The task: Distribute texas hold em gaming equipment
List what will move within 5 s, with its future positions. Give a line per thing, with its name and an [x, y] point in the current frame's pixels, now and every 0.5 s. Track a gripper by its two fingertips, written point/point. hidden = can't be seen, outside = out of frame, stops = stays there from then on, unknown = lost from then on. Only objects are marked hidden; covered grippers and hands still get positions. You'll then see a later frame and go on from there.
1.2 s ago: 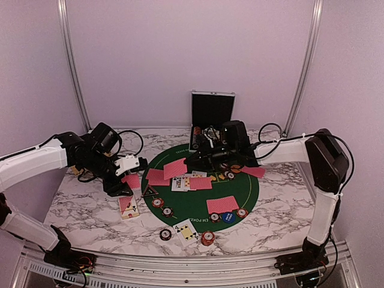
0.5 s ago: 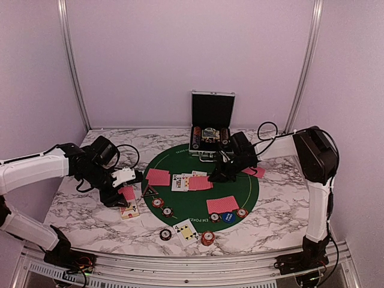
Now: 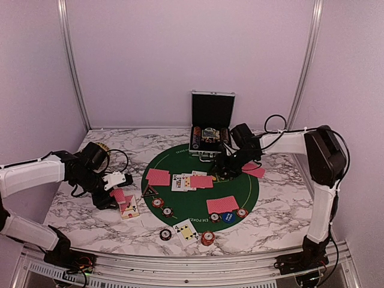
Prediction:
deck of red-backed cards: [117, 196] [107, 206] [111, 207] [108, 208] [103, 211] stops
robot's left gripper: [114, 193]/[117, 207] [103, 203]/[107, 216] [107, 204]/[111, 217] [108, 202]/[113, 217] [106, 199]/[111, 219] [105, 169]/[114, 188] [86, 153]/[104, 160] [87, 158]/[105, 160] [85, 157]/[103, 159] [81, 158]/[100, 159] [81, 157]/[100, 158]
robot's right gripper: [209, 172]/[219, 176] [216, 159]/[232, 165] [220, 160]/[238, 167] [221, 159]/[240, 166] [222, 159]/[241, 166] [236, 146]/[255, 153] [283, 152]/[305, 159] [293, 158]/[315, 165] [288, 159]/[309, 163] [287, 155]/[308, 158] [287, 155]/[308, 158]

